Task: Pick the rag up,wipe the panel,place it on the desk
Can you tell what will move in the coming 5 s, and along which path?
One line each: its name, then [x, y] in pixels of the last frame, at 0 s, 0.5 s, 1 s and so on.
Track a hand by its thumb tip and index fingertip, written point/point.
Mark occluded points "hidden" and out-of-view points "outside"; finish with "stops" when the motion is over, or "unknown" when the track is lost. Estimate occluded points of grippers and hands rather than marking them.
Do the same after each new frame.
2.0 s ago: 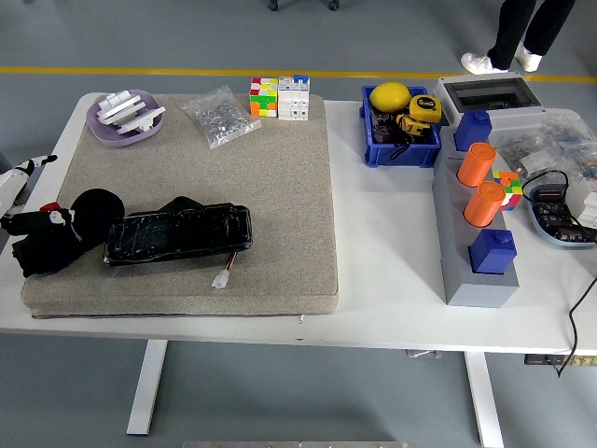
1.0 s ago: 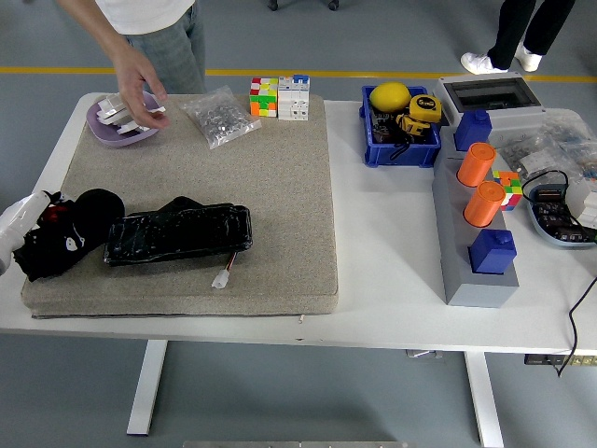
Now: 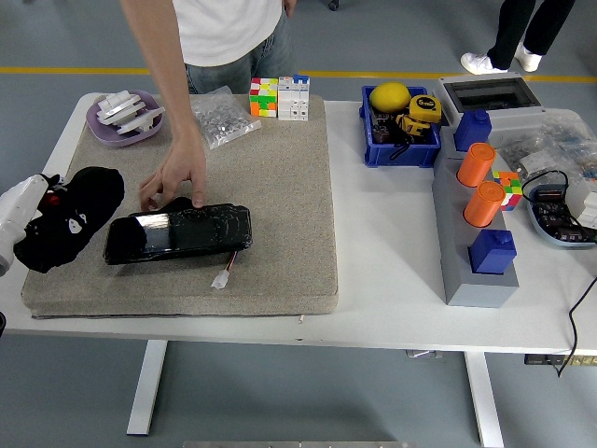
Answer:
black rag with red tag: [70, 219] [93, 230] [139, 226] [185, 228] [209, 232] [204, 231] [164, 227] [118, 228] [81, 231] [113, 228] [173, 225]
white and black robot hand: [87, 218]/[71, 186] [110, 230]/[95, 196] [153, 228]/[144, 193] [198, 232]/[195, 196] [222, 237]/[222, 199] [218, 235]/[217, 198] [178, 231]/[172, 196] [132, 230]/[120, 196] [98, 232]/[84, 198] [127, 229]/[116, 194] [187, 229]/[182, 193]
human hand on the right: [286, 9]/[289, 17] [294, 23]/[298, 28] [293, 25]/[298, 30] [296, 29]/[300, 35] [298, 35]/[302, 40] stops

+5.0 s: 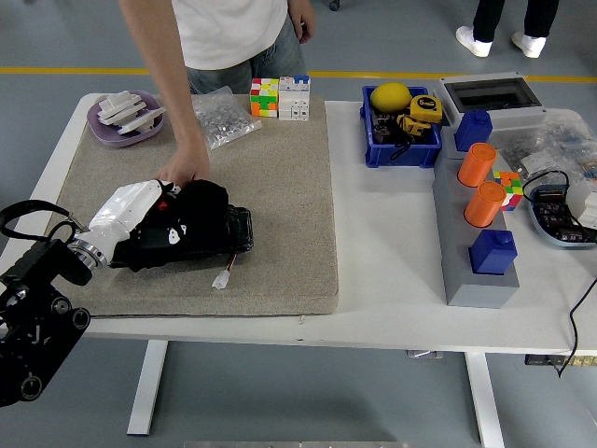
black rag with red tag: [173, 225] [218, 239] [235, 239] [192, 228] [143, 224] [109, 225] [115, 221] [157, 222] [196, 229] [222, 233] [200, 229]
white and black robot hand: [187, 229]/[182, 193] [230, 245]/[232, 206] [246, 245]/[248, 206] [204, 232]/[201, 195] [156, 226]/[147, 191] [124, 226]/[111, 192] [129, 223]/[117, 189] [170, 225]/[162, 190] [209, 235]/[205, 197] [234, 240]/[233, 202] [213, 233]/[211, 197]

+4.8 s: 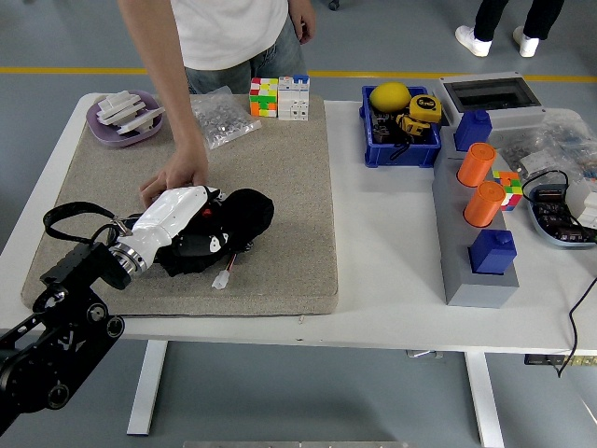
black rag with red tag: [215, 232] [177, 224] [127, 224] [83, 226] [63, 228] [66, 234] stops
white and black robot hand: [229, 237]/[228, 200] [190, 228]/[186, 192] [140, 226]/[130, 191] [99, 226]/[84, 193] [80, 227]/[63, 197] [81, 236]/[64, 202] [74, 230]/[54, 187] [68, 211]/[43, 167] [68, 189]/[38, 154] [64, 180]/[41, 152] [66, 174]/[47, 150]
human hand on the left: [198, 204]/[161, 207] [198, 204]/[161, 207] [197, 204]/[161, 206] [198, 204]/[163, 205] [198, 204]/[163, 205] [190, 122]/[171, 146] outside outside outside outside outside
human hand on the right: [299, 37]/[303, 43] [299, 37]/[303, 43] [298, 37]/[302, 43] [299, 37]/[303, 43] [300, 38]/[303, 44] [299, 40]/[302, 47] [237, 54]/[244, 59] [190, 64]/[200, 67] outside outside outside

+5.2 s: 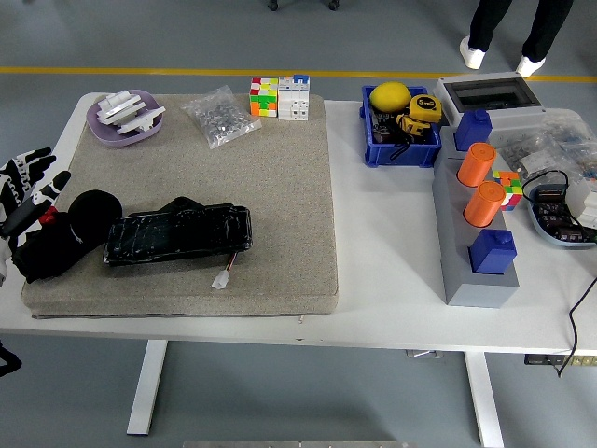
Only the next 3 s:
white and black robot hand: [70, 173]/[51, 149] [78, 167]/[61, 143] [81, 161]/[66, 139] stops

